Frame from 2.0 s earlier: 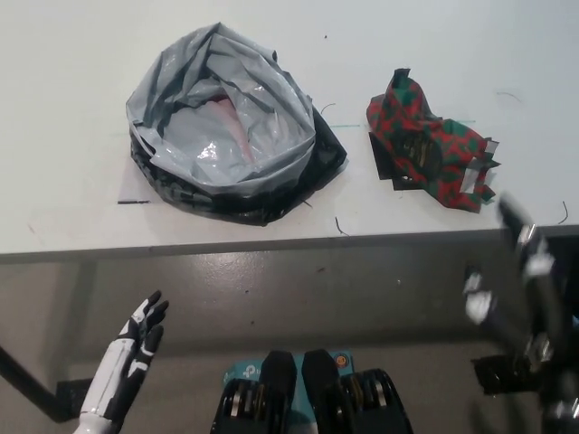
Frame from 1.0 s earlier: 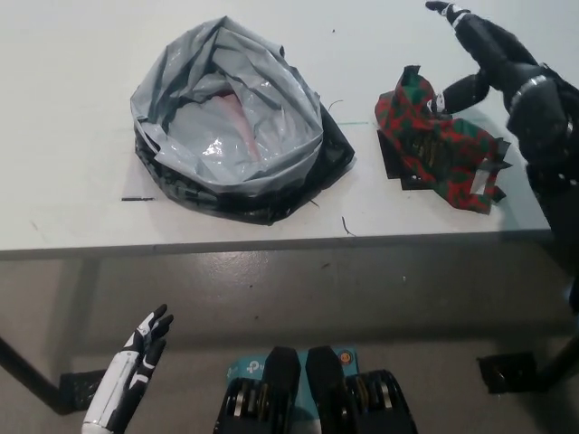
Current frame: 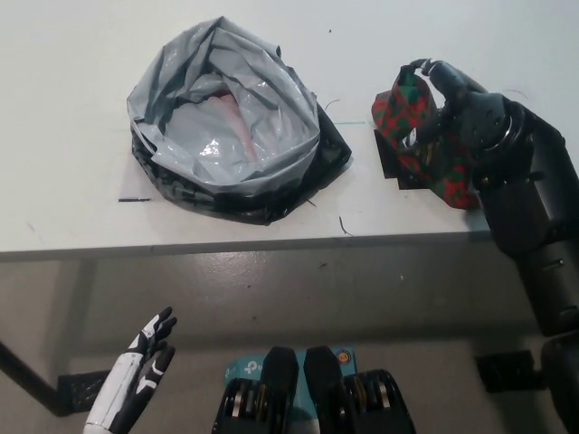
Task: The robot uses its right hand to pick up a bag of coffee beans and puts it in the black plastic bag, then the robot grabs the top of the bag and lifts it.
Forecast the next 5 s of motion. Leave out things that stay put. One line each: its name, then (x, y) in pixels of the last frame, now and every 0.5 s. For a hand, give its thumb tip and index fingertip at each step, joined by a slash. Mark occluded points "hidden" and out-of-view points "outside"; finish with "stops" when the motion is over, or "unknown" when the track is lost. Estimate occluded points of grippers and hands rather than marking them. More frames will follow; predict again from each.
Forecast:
red and green coffee bag: (434, 145) (434, 145) (434, 145) (434, 145) (436, 140) (451, 130) (468, 133) (480, 137) (457, 128) (409, 105) (380, 52)
left robot hand: (172, 347)/(170, 308) (171, 347)/(169, 308) (171, 347)/(169, 308) (178, 353)/(171, 309) (185, 351)/(173, 305) (193, 350)/(177, 301) (189, 351)/(178, 300) (185, 351)/(179, 300) (186, 352)/(181, 300) stops
right robot hand: (400, 148)/(410, 65) (429, 146)/(435, 62) (432, 149)/(440, 67) (424, 183)/(432, 111) (426, 178)/(443, 112) (435, 156)/(466, 103) (450, 138)/(496, 114) (466, 126)/(516, 133) (455, 112)/(489, 134) (415, 90)/(448, 119) (389, 38)/(422, 63)

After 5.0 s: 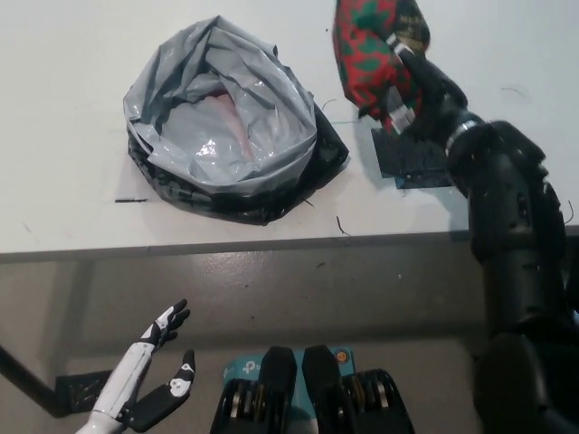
red and green coffee bag: (380, 52) (273, 3) (222, 55) (234, 73) (233, 82) (234, 89) (235, 112) (229, 144) stops
left robot hand: (190, 351)/(185, 300) (193, 351)/(189, 300) (196, 349)/(194, 298) (199, 347)/(197, 296) (204, 343)/(203, 293) (207, 342)/(208, 291) (210, 342)/(212, 291) (217, 341)/(221, 290) (223, 343)/(228, 292) stops
right robot hand: (389, 38)/(422, 63) (285, 0)/(324, 0) (196, 44)/(259, 38) (214, 74)/(266, 43) (219, 89)/(255, 41) (221, 91)/(240, 39) (221, 78)/(224, 25) (228, 71)/(227, 4) (254, 101)/(258, 13) (290, 136)/(289, 46) (289, 159)/(288, 76)

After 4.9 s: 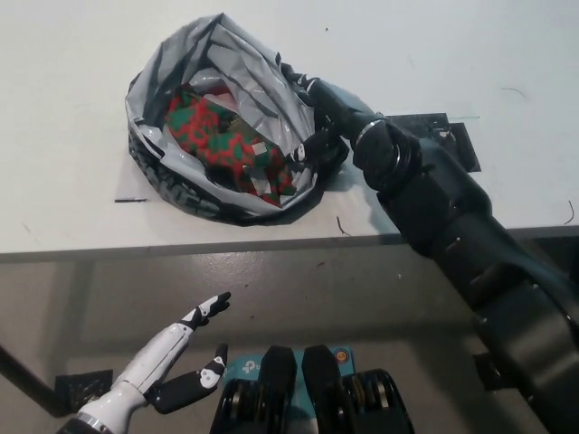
red and green coffee bag: (229, 144) (229, 144) (228, 146) (229, 146) (225, 148) (195, 146) (175, 135) hidden hidden hidden hidden
black plastic bag with gray lining: (232, 129) (232, 129) (232, 127) (233, 124) (232, 124) (223, 130) (213, 114) (216, 82) (220, 57) (225, 22) (213, 3)
left robot hand: (223, 344)/(230, 293) (223, 346)/(231, 295) (225, 341)/(232, 290) (227, 337)/(234, 285) (226, 337)/(234, 286) (226, 336)/(233, 285) (227, 330)/(235, 280) (229, 322)/(236, 272) (230, 319)/(238, 269) (233, 324)/(241, 274) (237, 331)/(245, 280)
right robot hand: (289, 161)/(286, 75) (293, 149)/(294, 80) (300, 126)/(304, 87) (305, 115)/(314, 90) (305, 116)/(316, 98) (269, 112)/(278, 109) (237, 67)/(243, 69) (204, 19)/(213, 20) (187, 0)/(198, 0) (188, 0)/(199, 0) (176, 0)/(187, 0)

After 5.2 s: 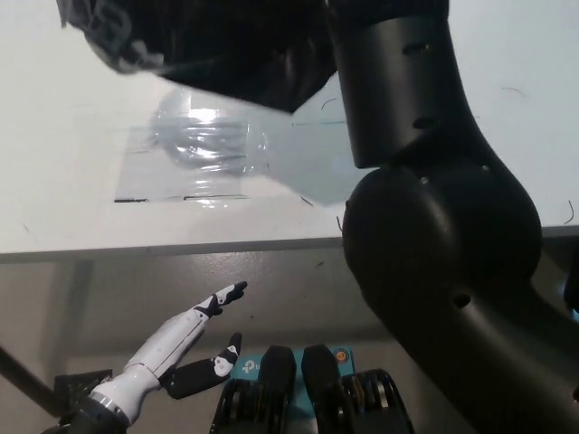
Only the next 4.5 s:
black plastic bag with gray lining: (204, 2) (185, 43) (194, 102) (204, 116) stops
left robot hand: (238, 334)/(246, 283) (244, 340)/(253, 288) (252, 342)/(262, 290) (252, 343)/(263, 292) (254, 343)/(265, 293) (253, 342)/(264, 292) (240, 334)/(249, 285) (222, 306)/(224, 257) (200, 299)/(193, 250) (194, 373)/(185, 325)
right robot hand: (167, 0)/(178, 0) (134, 0)/(145, 0) (145, 7)/(155, 3) (234, 78)/(245, 36) (304, 55)/(323, 23) (352, 12)/(380, 0) (351, 102)/(389, 22) (397, 274)/(424, 130) (386, 348)/(424, 230) (382, 420)/(424, 322)

